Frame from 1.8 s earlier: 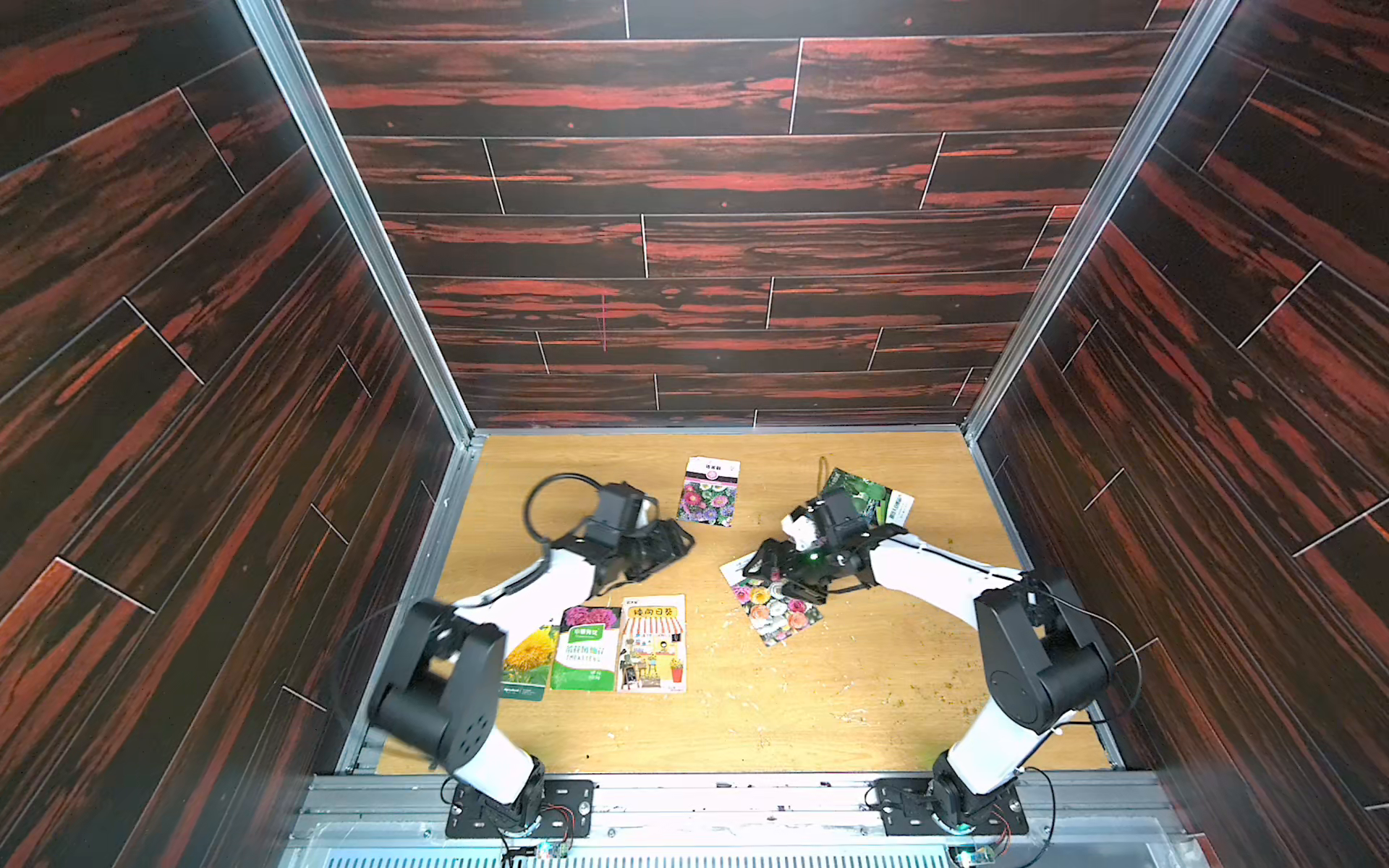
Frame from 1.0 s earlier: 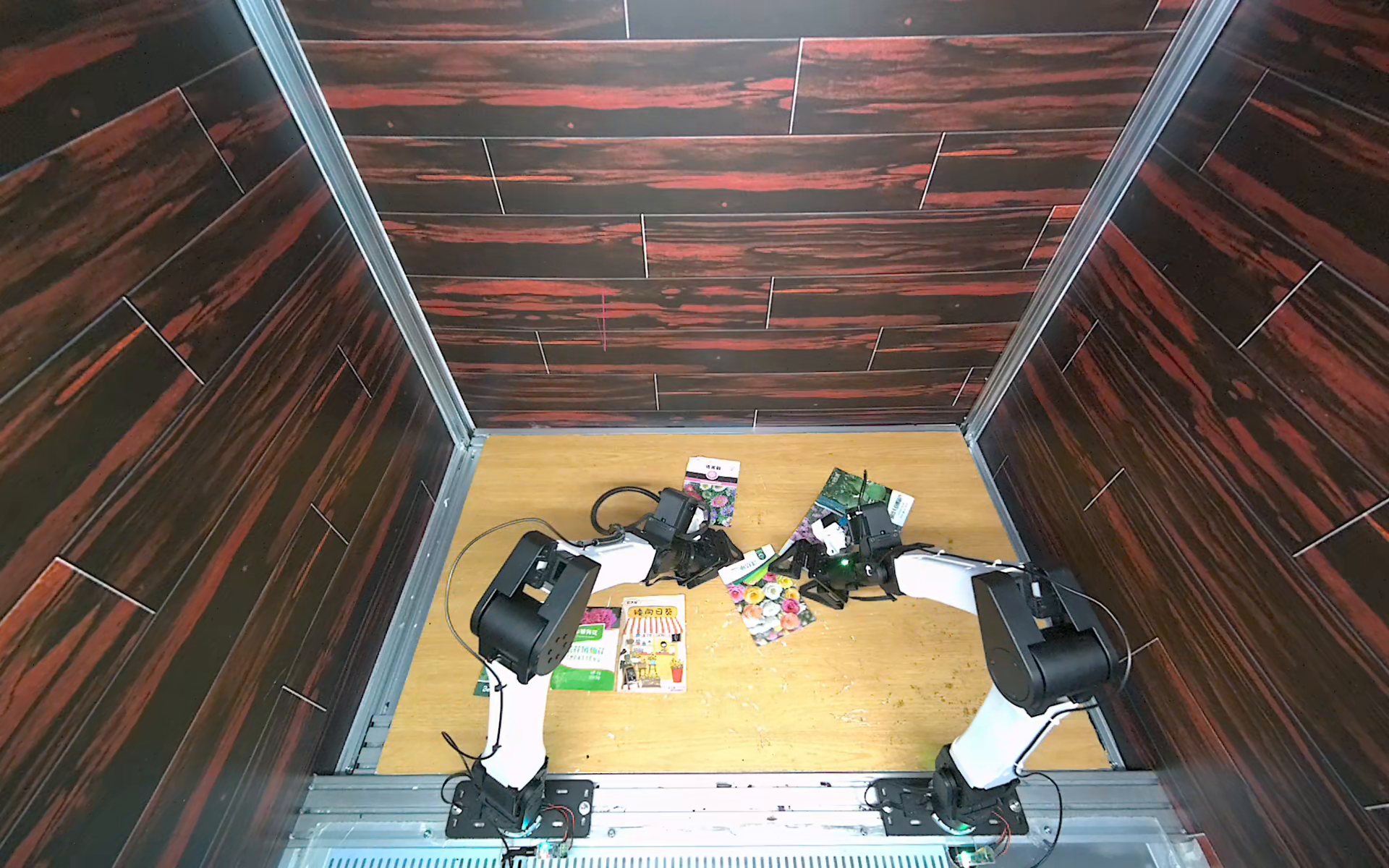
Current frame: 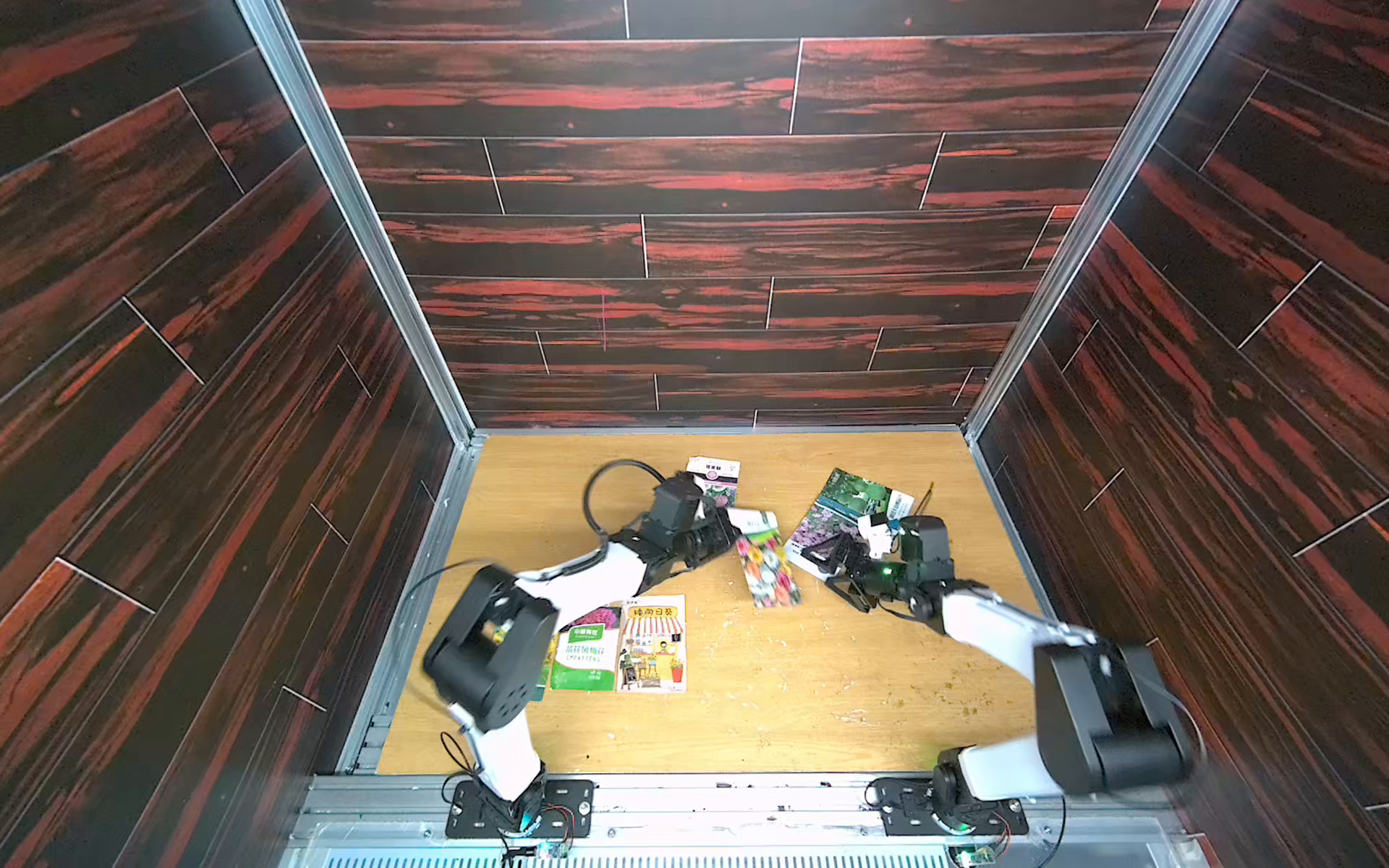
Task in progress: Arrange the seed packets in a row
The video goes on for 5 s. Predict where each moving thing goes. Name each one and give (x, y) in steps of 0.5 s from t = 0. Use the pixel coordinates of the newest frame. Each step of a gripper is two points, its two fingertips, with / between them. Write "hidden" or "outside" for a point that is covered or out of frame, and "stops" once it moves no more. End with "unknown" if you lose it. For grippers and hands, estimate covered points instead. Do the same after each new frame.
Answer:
multicolored flower seed packet: (764, 558) (718, 490) (712, 454) (721, 467) (733, 518) (724, 582) (720, 598) (726, 590) (734, 564) (741, 520) (751, 501)
robot's left gripper: (739, 533)/(740, 532) (689, 485)/(690, 485) (682, 461)/(682, 461) (681, 467)/(688, 462) (597, 494)/(645, 477) (676, 520)/(713, 522) (706, 558)/(731, 567) (720, 574)/(724, 576) (726, 548)/(727, 548) (727, 503)/(727, 503) (733, 494)/(734, 494)
robot's right gripper: (802, 553)/(824, 582) (772, 518)/(775, 544) (741, 490)/(734, 518) (727, 478)/(726, 479) (746, 534)/(746, 535) (741, 609)/(741, 609) (743, 602)/(744, 602) (749, 599)/(750, 599) (790, 548)/(794, 559) (787, 537)/(788, 551) (756, 521)/(756, 522)

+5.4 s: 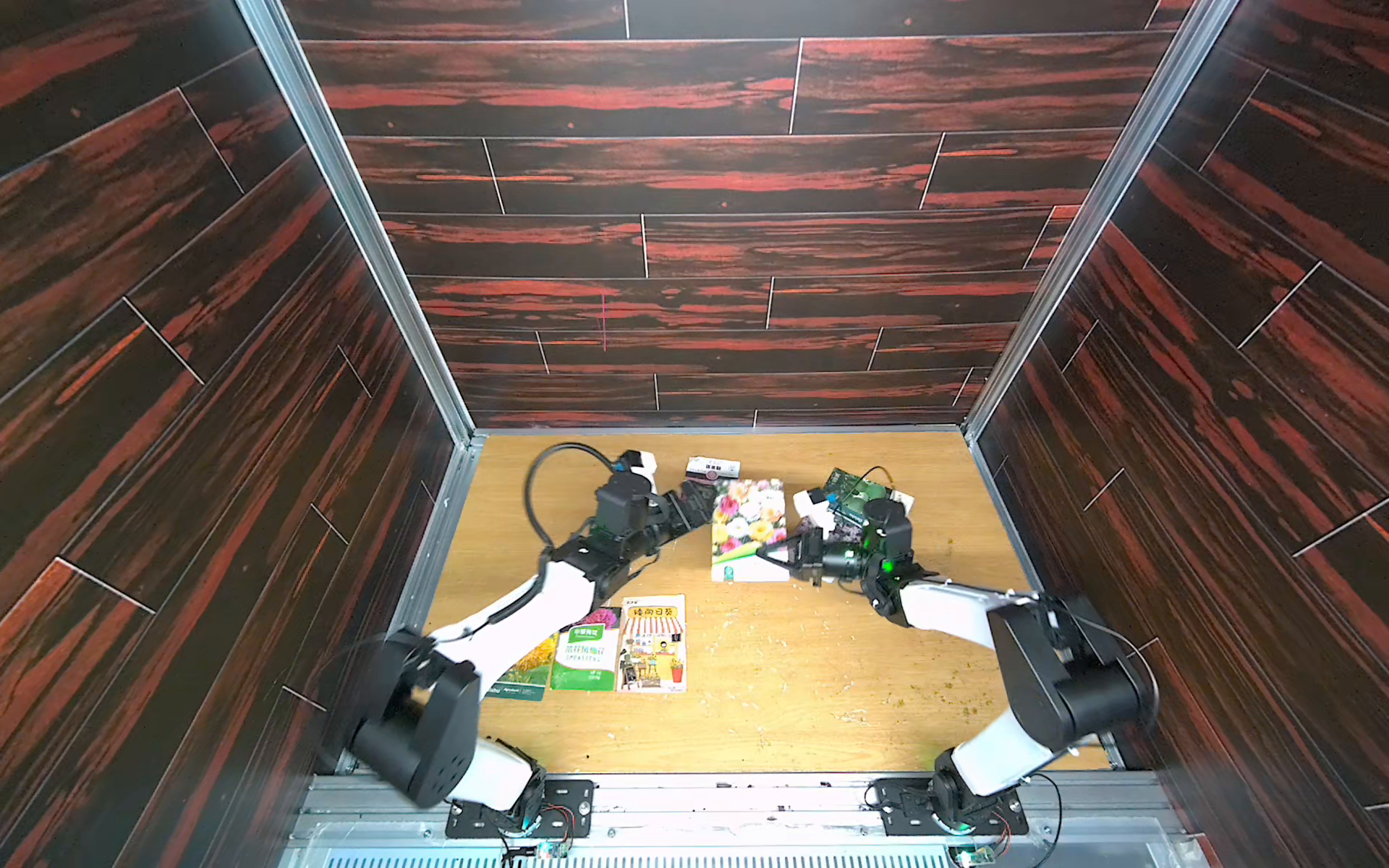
multicolored flower seed packet: (749, 529) (714, 614) (717, 617) (721, 621) stops
robot's left gripper: (677, 510)/(714, 490) (605, 525)/(649, 502) (604, 528)/(649, 506) (606, 528)/(650, 506) (606, 528)/(651, 507) (609, 532)/(654, 511) (654, 484)/(694, 468) (668, 489)/(703, 476) (694, 492)/(716, 476) (714, 498)/(714, 498) (720, 504)/(720, 503)
robot's right gripper: (756, 553)/(756, 554) (720, 634)/(721, 635) (721, 636)/(721, 637) (725, 642)/(725, 643) (720, 648)/(737, 661) (760, 621)/(799, 634) (739, 485)/(766, 501) (732, 474)/(754, 493) (720, 473)/(738, 493) (720, 480)/(736, 500) (762, 487)/(771, 510)

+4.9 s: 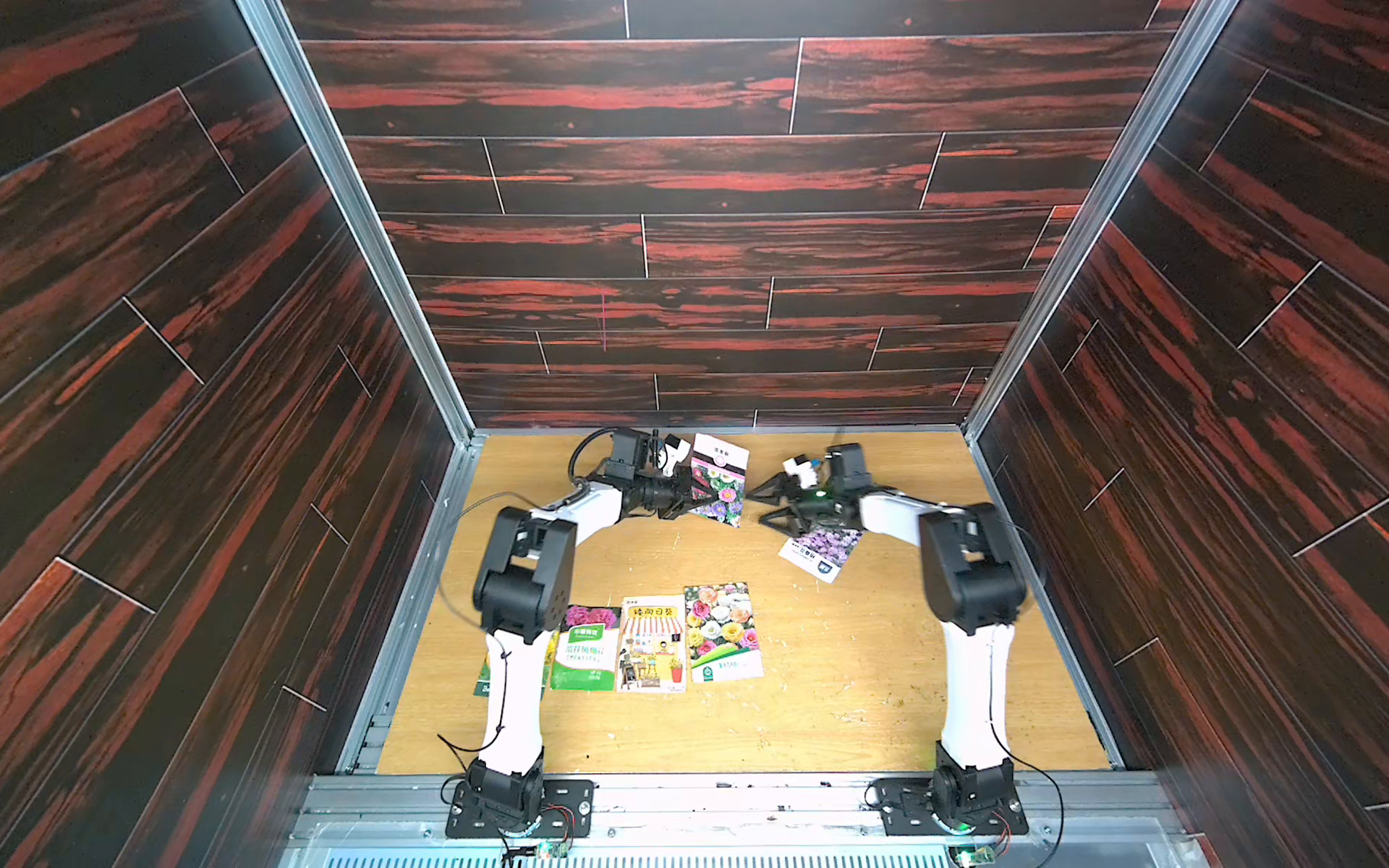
pink flower seed packet with white header: (718, 480) (747, 532) (742, 532) (751, 523) (764, 464) (744, 443) (747, 459) (759, 510) (764, 550) (764, 568) (772, 589)
robot's left gripper: (719, 498)/(719, 497) (734, 548)/(735, 548) (732, 551)/(732, 551) (699, 554)/(715, 550) (695, 507)/(718, 493) (730, 484)/(745, 469) (732, 456)/(732, 456) (729, 473)/(729, 473) (743, 546)/(743, 546) (742, 551)/(742, 551) (705, 532)/(736, 528)
robot's right gripper: (748, 495)/(761, 519) (787, 476)/(786, 495) (765, 521)/(765, 523) (765, 511)/(766, 512) (782, 462)/(783, 462) (763, 448)/(763, 448) (765, 460)/(765, 462) (818, 468)/(817, 485) (792, 519)/(791, 529) (762, 546)/(763, 546) (778, 576)/(779, 577)

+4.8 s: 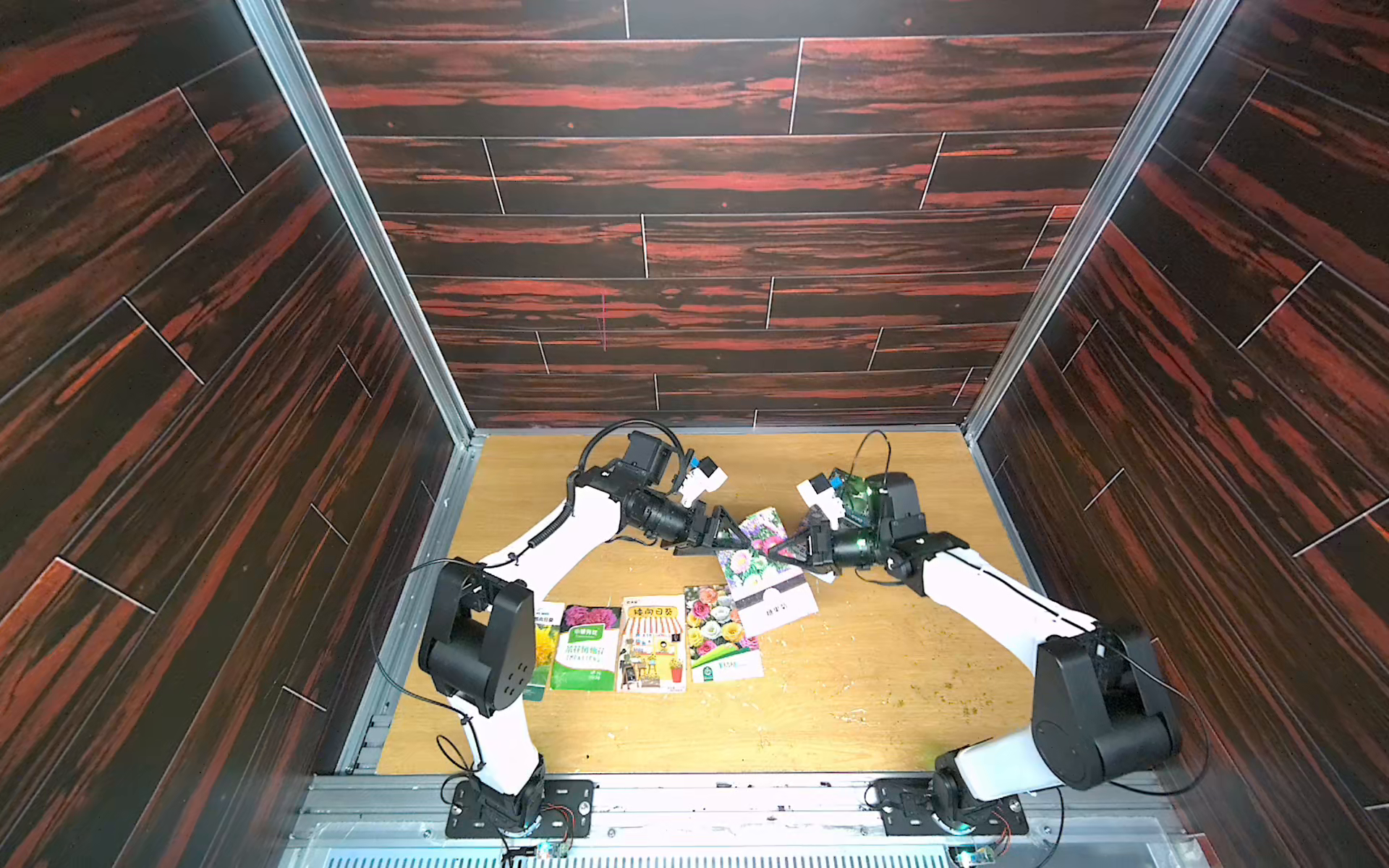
pink flower seed packet with white header: (766, 573) (781, 612) (785, 622) (789, 632) stops
purple flower seed packet: (825, 538) (825, 538) (825, 538) (825, 538) (825, 538) (825, 538) (825, 538) (818, 536) (803, 514) (766, 527) (738, 549)
robot's left gripper: (722, 549)/(747, 544) (685, 527)/(720, 522) (683, 527)/(718, 521) (684, 526)/(719, 520) (689, 528)/(724, 522) (757, 522)/(786, 520) (792, 537)/(818, 534) (801, 552)/(817, 548) (742, 501)/(773, 497) (713, 509)/(736, 513) (712, 500)/(734, 505)
robot's right gripper: (769, 553)/(769, 554) (787, 592)/(787, 593) (794, 601)/(795, 601) (796, 620)/(808, 629) (819, 610)/(844, 624) (833, 549)/(850, 573) (834, 527)/(849, 552) (829, 545)/(829, 546) (818, 516)/(818, 516) (783, 524)/(783, 524) (757, 543)/(757, 543)

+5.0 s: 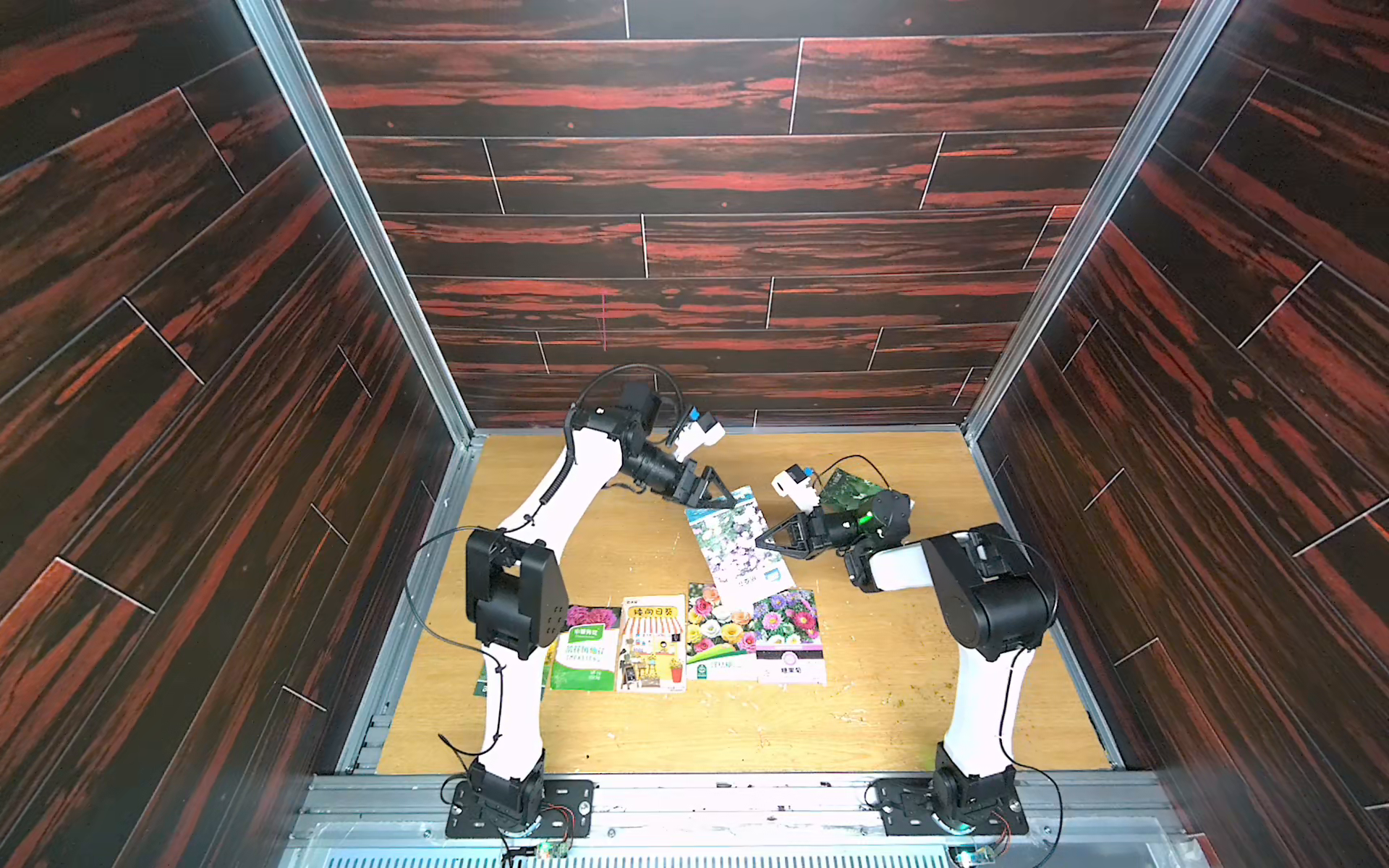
purple flower seed packet: (738, 549) (738, 541) (735, 536) (735, 536) (733, 497) (725, 438) (729, 425) (746, 434) (774, 485) (798, 553) (795, 570)
robot's left gripper: (712, 500)/(734, 505) (720, 506)/(734, 512) (724, 482)/(741, 488) (734, 505)/(735, 505) (722, 471)/(723, 471) (705, 419)/(705, 419) (697, 420)/(697, 420) (701, 429)/(702, 427) (669, 457)/(707, 447) (756, 526)/(776, 534) (764, 546)/(789, 558)
robot's right gripper: (757, 543)/(757, 543) (750, 521)/(749, 522) (746, 532)/(746, 532) (747, 525)/(747, 526) (805, 477)/(815, 499) (759, 481)/(759, 503) (766, 455)/(761, 473) (764, 450)/(763, 451) (825, 492)/(825, 492) (831, 562)/(831, 563) (832, 566)/(832, 566)

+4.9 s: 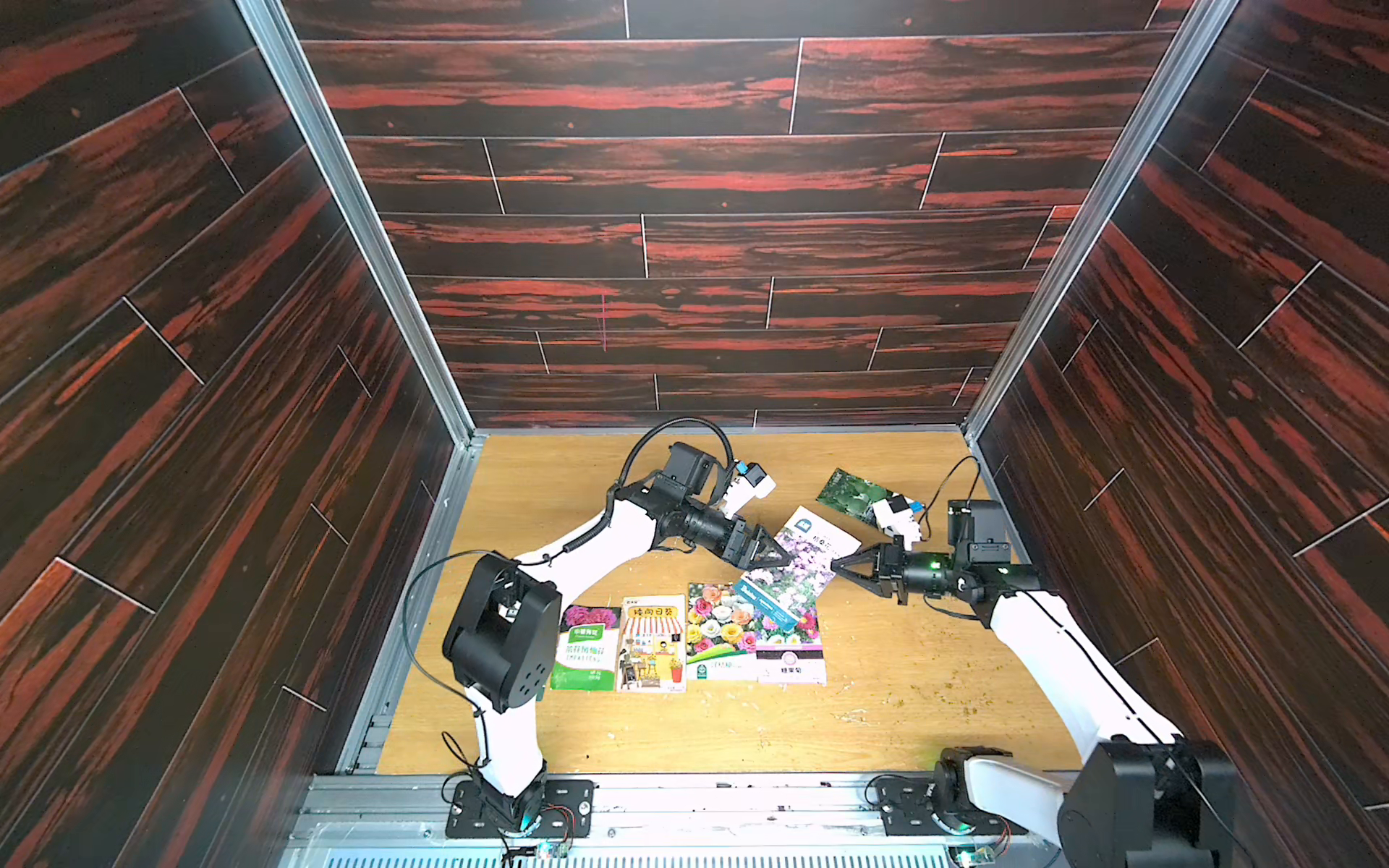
purple flower seed packet: (794, 569) (799, 577) (816, 573) (857, 592) (862, 636) (865, 639) (870, 642) (868, 642) (867, 643) stops
robot's left gripper: (765, 548)/(789, 560) (798, 543)/(798, 543) (811, 545)/(812, 545) (844, 567)/(844, 566) (836, 609)/(837, 609) (830, 619)/(847, 608) (829, 618)/(859, 604) (812, 581)/(846, 574) (777, 554)/(812, 548) stops
robot's right gripper: (831, 566)/(832, 566) (831, 568)/(834, 574) (895, 559)/(912, 583) (896, 571)/(915, 596) (881, 595)/(897, 620) (877, 593)/(893, 618) (879, 594)/(896, 619) (886, 581)/(903, 605) (875, 604)/(893, 628) (871, 609)/(889, 633) (870, 621)/(888, 645)

